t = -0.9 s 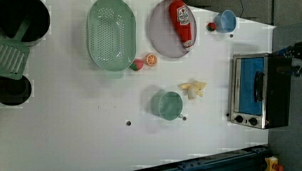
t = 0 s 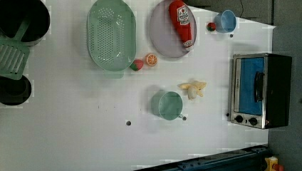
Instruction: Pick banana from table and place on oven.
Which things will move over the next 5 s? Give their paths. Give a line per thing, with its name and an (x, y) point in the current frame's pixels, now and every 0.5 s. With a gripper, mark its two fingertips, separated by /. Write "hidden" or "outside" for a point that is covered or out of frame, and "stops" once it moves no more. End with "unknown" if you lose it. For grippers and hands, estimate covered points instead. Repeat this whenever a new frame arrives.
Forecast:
peeled toy banana: (193, 89) (193, 89) (193, 89) (193, 89) (194, 94) (202, 86) (223, 82) (273, 67) (289, 78) (281, 88) (278, 85)
black robot gripper: outside outside (205, 85)/(218, 101) (194, 88)/(206, 102) (191, 96)/(193, 102) (198, 89)/(202, 94) (219, 85)/(225, 90) (269, 70)/(276, 76) (287, 80)/(293, 86) (279, 90)/(284, 96) (277, 85)/(283, 95)

